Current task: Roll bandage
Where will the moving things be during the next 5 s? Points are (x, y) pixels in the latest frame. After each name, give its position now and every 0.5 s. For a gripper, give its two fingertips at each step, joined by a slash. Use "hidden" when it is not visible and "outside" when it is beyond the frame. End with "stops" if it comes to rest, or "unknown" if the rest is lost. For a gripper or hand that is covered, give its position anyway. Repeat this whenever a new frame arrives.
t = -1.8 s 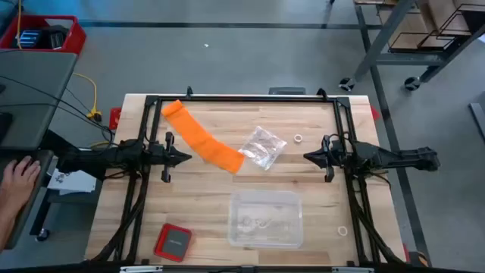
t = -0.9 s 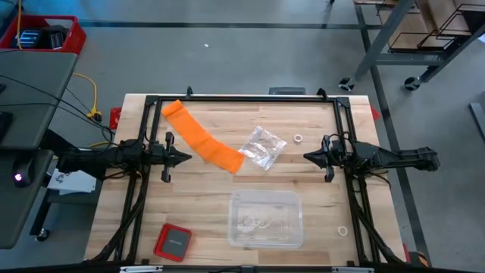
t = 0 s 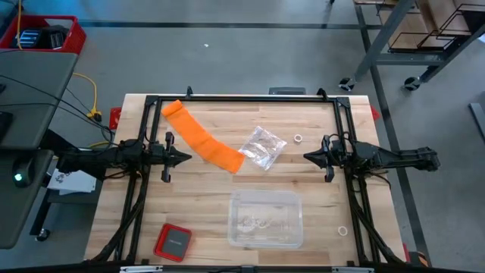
robot's left gripper: (192, 157)/(192, 157) (164, 117)/(164, 117) (206, 104)/(206, 104) (202, 98)/(202, 98) (193, 94)/(193, 94) (185, 85)/(185, 84) (176, 81)/(184, 82) (169, 98)/(178, 101) (169, 103)/(178, 106) stops
robot's right gripper: (303, 156)/(303, 156) (303, 156)/(303, 156) (303, 156)/(303, 156) (304, 153)/(304, 153) (307, 128)/(307, 128) (293, 109)/(293, 109) (286, 113)/(286, 113) (285, 119)/(285, 119) stops

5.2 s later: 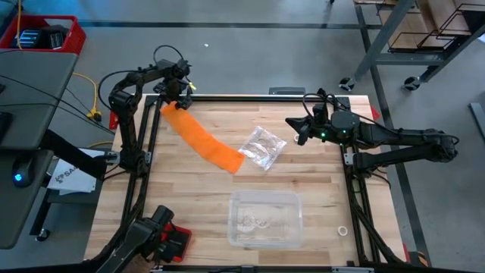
orange bandage: (201, 141) (201, 141) (202, 140) (203, 139) (203, 135) (199, 127) (191, 122) (181, 118) (138, 82) (123, 71) (132, 71)
clear plastic container: (265, 219) (265, 219) (265, 219) (265, 219) (265, 219) (265, 219) (256, 205) (245, 188) (223, 161) (208, 147) (208, 147)
robot's left gripper: (170, 105)/(177, 109) (173, 107)/(176, 109) (175, 99)/(176, 100) (182, 99)/(183, 100) (173, 94)/(174, 95) (170, 90)/(172, 90) (169, 92)/(170, 93) (151, 90)/(153, 91) (106, 56)/(106, 57) (88, 51)/(88, 51) (106, 51)/(107, 52)
robot's right gripper: (285, 119)/(285, 119) (285, 119)/(285, 119) (283, 129)/(283, 129) (277, 162)/(277, 162) (292, 210)/(292, 210) (309, 264)/(309, 264) (281, 258)/(281, 258) (258, 211)/(258, 211) (242, 167)/(242, 167) (235, 139)/(235, 139) (283, 164)/(283, 164)

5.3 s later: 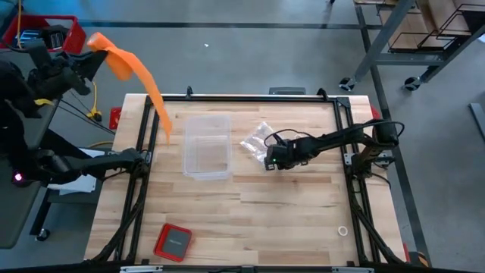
orange bandage: (138, 71) (135, 72) (132, 73) (130, 76) (135, 84) (139, 92) (151, 110) (166, 130) (167, 140) (168, 150) (170, 159)
clear plastic container: (208, 146) (208, 146) (208, 146) (208, 145) (207, 139) (206, 132) stops
small clear plastic bag: (264, 143) (259, 137) (254, 131) (250, 127) stops
robot's left gripper: (108, 47)/(108, 47) (94, 40)/(95, 41) (91, 38)/(92, 38) (91, 38)/(91, 38) (91, 38)/(92, 39) (106, 54)/(106, 54) (128, 87)/(129, 88) (154, 95)/(155, 95) (180, 107)/(181, 108) (160, 138)/(161, 139) (159, 142)/(159, 143)
robot's right gripper: (278, 164)/(278, 164) (257, 128)/(257, 128) (225, 159)/(225, 159) (214, 187)/(214, 187) (211, 164)/(211, 164) (203, 200)/(203, 200) (198, 220)/(200, 215) (188, 226)/(193, 218) (186, 232)/(190, 225) (189, 230)/(191, 224) (216, 202)/(216, 202)

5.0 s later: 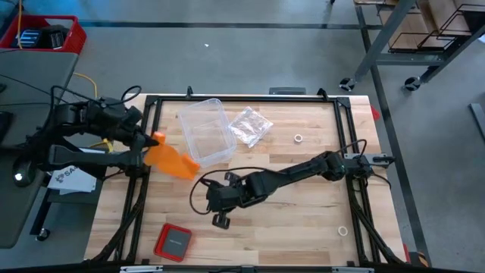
orange bandage: (170, 159) (171, 156) (171, 155) (171, 154) (172, 164) (207, 178) (235, 196) (252, 206) (254, 193) (250, 180) (245, 180)
robot's left gripper: (159, 142)/(159, 143) (161, 139)/(162, 140) (161, 139)/(162, 140) (162, 139)/(162, 139) (162, 156)/(162, 157) (221, 168)/(220, 170) (243, 176)/(243, 177) (254, 199)/(253, 200) (243, 167)/(243, 168) (227, 151)/(228, 152) (225, 153)/(225, 154)
robot's right gripper: (216, 202)/(216, 202) (228, 189)/(228, 189) (249, 150)/(249, 150) (268, 147)/(268, 147) (252, 167)/(252, 167) (251, 164)/(251, 164) (286, 179)/(286, 179) (292, 182)/(292, 182) (284, 211)/(284, 211) (264, 219)/(264, 219) (261, 207)/(261, 207)

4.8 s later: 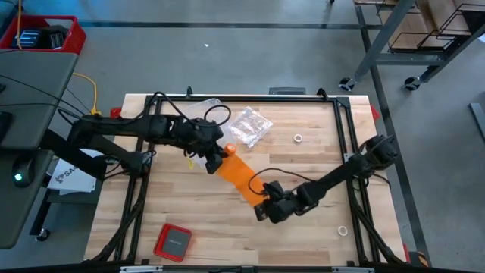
orange bandage: (246, 180) (243, 183) (240, 189) (237, 193) (237, 193) (239, 193) (240, 193) (241, 193) (240, 193) (237, 192) (235, 191)
clear plastic container: (206, 133) (206, 133) (206, 133) (206, 133) (206, 133) (205, 131) (211, 126) (216, 123) stops
robot's left gripper: (227, 152)/(227, 154) (222, 154)/(222, 155) (208, 177)/(209, 178) (199, 182)/(201, 184) (193, 176)/(199, 179) (189, 177)/(196, 181) (191, 182)/(197, 186) (191, 181)/(197, 186) (194, 184)/(200, 188) (194, 185)/(194, 185) (187, 186)/(187, 186)
robot's right gripper: (259, 206)/(259, 206) (260, 211)/(260, 211) (276, 211)/(276, 211) (279, 215)/(279, 215) (279, 218)/(279, 218) (290, 215)/(290, 215) (289, 210)/(289, 210) (288, 209)/(288, 209) (288, 209)/(288, 209) (284, 207)/(284, 207) (272, 212)/(272, 212)

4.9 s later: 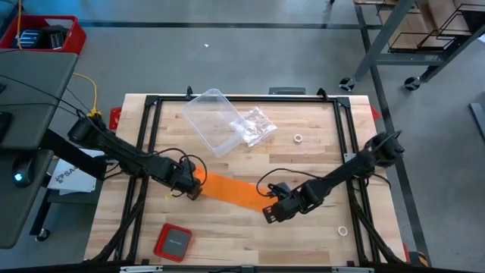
orange bandage: (235, 191) (235, 191) (236, 194) (243, 199) (245, 200) (247, 202) stops
robot's left gripper: (187, 185)/(187, 185) (190, 184)/(190, 184) (194, 183)/(194, 183) (201, 189)/(201, 189) (191, 182)/(191, 182) (197, 183)/(197, 183) (199, 188)/(199, 188) (201, 183)/(201, 183) (206, 177)/(206, 177) (219, 186)/(219, 186) (218, 183)/(218, 183)
robot's right gripper: (273, 212)/(273, 212) (270, 206)/(270, 206) (273, 213)/(273, 213) (287, 223)/(287, 223) (296, 226)/(296, 226) (306, 228)/(306, 228) (307, 228)/(307, 228) (305, 229)/(305, 229) (305, 223)/(305, 223) (281, 226)/(281, 226) (279, 224)/(279, 224)

